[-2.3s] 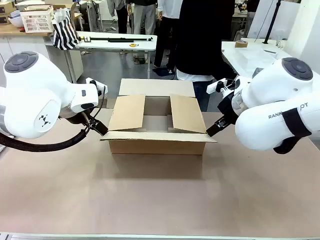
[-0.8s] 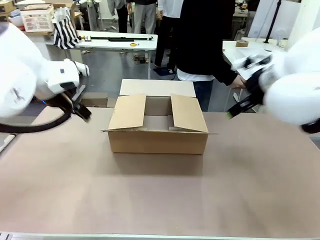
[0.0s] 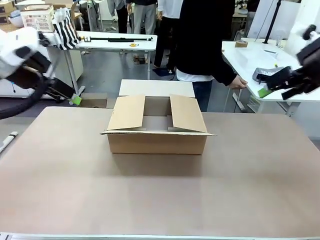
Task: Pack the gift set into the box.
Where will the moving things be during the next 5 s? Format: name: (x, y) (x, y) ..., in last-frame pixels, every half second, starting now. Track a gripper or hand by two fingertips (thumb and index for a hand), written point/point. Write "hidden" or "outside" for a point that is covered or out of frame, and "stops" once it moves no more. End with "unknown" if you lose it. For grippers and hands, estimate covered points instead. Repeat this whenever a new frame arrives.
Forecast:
white digital clock: (270, 53) (270, 53) (270, 53) (270, 53) (270, 53) (269, 48) (267, 44) hidden (256, 57) (254, 59) (252, 60)
hand on the left: (247, 83)/(246, 87) (223, 89)/(219, 93) (212, 91)/(206, 94) (223, 95)/(218, 99) (225, 94)/(221, 98) (227, 83)/(224, 88) (243, 59)/(240, 64) (259, 42)/(257, 46) (256, 54)/(252, 58) (253, 55)/(250, 59) (254, 55)/(250, 59)
hand on the right: outside outside outside outside (263, 49)/(267, 49) (261, 48)/(265, 47) (253, 38)/(258, 37) (245, 26)/(250, 25) outside outside outside
robot's left gripper: (77, 102)/(59, 97) (11, 74)/(17, 88) (15, 73)/(20, 88) (51, 73)/(50, 86) (133, 103)/(118, 98) (155, 103)/(137, 92) (158, 105)/(133, 100) (187, 94)/(160, 102) (187, 99)/(159, 104) (168, 103)/(143, 103) (153, 111)/(132, 108)
robot's right gripper: (283, 98)/(261, 94) outside outside outside stops

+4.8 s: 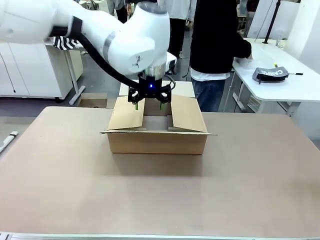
marker with black cap: (295, 74) (295, 74) (295, 74) (279, 64) (259, 53) hidden hidden hidden hidden hidden hidden
yellow highlighter: (276, 65) (276, 65) (276, 65) (276, 65) (276, 65) (276, 65) (276, 65) (276, 65) (276, 65) (282, 43) hidden
hand on the left: (252, 56)/(249, 59) (256, 53)/(251, 58) (282, 66)/(284, 68) (275, 61)/(276, 63) (259, 49)/(258, 53) (267, 52)/(265, 55) (275, 55)/(272, 58) (282, 58)/(279, 61) (279, 63)/(281, 66) (282, 44)/(280, 50) outside
robot's left gripper: (162, 109)/(139, 108) (147, 109)/(127, 103) (141, 104)/(122, 97) (135, 89)/(115, 82) (123, 88)/(101, 81) (109, 94)/(86, 89) (104, 97)/(80, 99) (96, 94)/(73, 104) (99, 105)/(78, 118) (97, 104)/(76, 116) (97, 104)/(76, 116)
robot's right gripper: outside outside outside outside outside outside outside outside outside outside/(316, 82) (220, 90)/(203, 76)

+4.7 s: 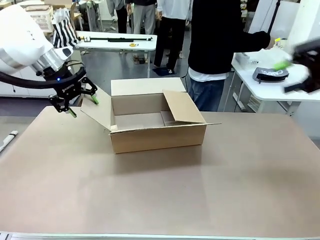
hand on the left: (274, 41)/(271, 48) outside outside (269, 78)/(263, 83) (265, 78)/(259, 81) outside outside outside outside outside outside
robot's right gripper: (282, 92)/(272, 70) (212, 93)/(194, 81) (204, 90)/(184, 80) (187, 105)/(167, 107) (189, 102)/(168, 106) (180, 100)/(161, 107) (184, 105)/(165, 113) (198, 91)/(179, 99) (215, 80)/(194, 87) (211, 82)/(191, 90) (229, 77)/(208, 81)

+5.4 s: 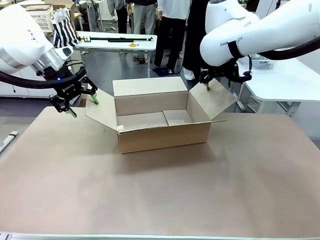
white perforated plastic basket: (254, 60) (254, 60) (254, 60) (252, 60) (242, 60) (228, 60) (206, 58) (178, 58) (161, 68) (158, 98) (159, 118)
grey CAMPUS pencil pouch: (255, 59) (255, 59) (255, 59) hidden hidden hidden hidden (175, 56) (159, 66) (156, 98) (158, 121)
white digital clock: hidden hidden hidden hidden hidden hidden hidden (184, 52) (172, 62) (167, 89) (169, 111)
hand on the left: outside outside outside outside outside outside (185, 52)/(183, 59) (151, 51)/(148, 56) (130, 60)/(126, 64) (122, 90)/(117, 95) (127, 116)/(122, 124)
hand on the right: outside outside outside (261, 63)/(265, 66) (251, 61)/(254, 64) outside outside outside (190, 59)/(196, 63) (186, 85)/(194, 88) (186, 107)/(194, 112)

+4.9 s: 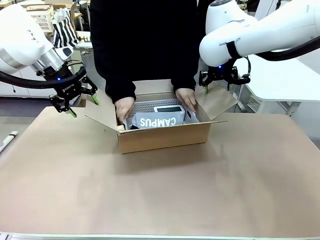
white digital clock: (169, 111) (169, 111) (169, 111) (169, 111) (169, 111) (169, 111) (169, 111) (169, 111) (169, 111) (176, 113) (178, 113)
hand on the left: (127, 116)/(122, 124) outside outside outside outside outside outside (110, 106)/(107, 109) (113, 101)/(113, 112) (124, 94)/(118, 103) (129, 96)/(120, 103)
hand on the right: (186, 107)/(194, 112) outside outside outside outside outside outside (199, 97)/(202, 101) (192, 91)/(197, 99) (200, 93)/(205, 101) (201, 96)/(207, 102)
robot's left gripper: (97, 104)/(76, 116) (97, 104)/(76, 116) (97, 104)/(76, 116) (97, 104)/(76, 116) (97, 104)/(76, 116) (97, 103)/(76, 115) (58, 59)/(34, 79) (25, 56)/(26, 90) (26, 54)/(31, 90) stops
robot's right gripper: (228, 90)/(207, 92) (228, 90)/(207, 92) (228, 90)/(207, 92) (228, 90)/(207, 92) (228, 90)/(207, 92) (228, 89)/(207, 90) (260, 44)/(234, 43) (286, 86)/(271, 65) (287, 97)/(277, 74) (289, 94)/(277, 71) (289, 95)/(278, 71)

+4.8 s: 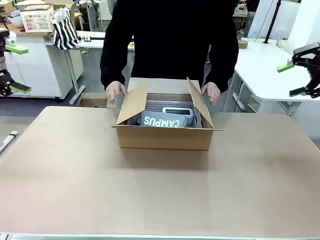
brown cardboard box: (165, 117) (165, 118) (165, 120) (165, 122) (165, 122) (164, 124) (163, 125) (164, 124) (164, 133) (163, 143) (164, 145)
hand on the left: (126, 94)/(114, 102) (134, 101)/(129, 104) (123, 100)/(119, 115) (126, 97)/(125, 114) (147, 99)/(149, 113) (154, 110)/(150, 126) (156, 96)/(146, 107) (160, 91)/(151, 98) (162, 101)/(154, 106) (162, 108)/(152, 113) (160, 109)/(151, 113)
hand on the right: (202, 94)/(211, 100) (199, 100)/(201, 106) (182, 98)/(191, 105) (172, 97)/(185, 104) (165, 95)/(174, 102) (161, 95)/(164, 102) (177, 91)/(177, 99) (173, 92)/(177, 99) (167, 102)/(174, 108) (172, 107)/(177, 112) (180, 106)/(183, 111)

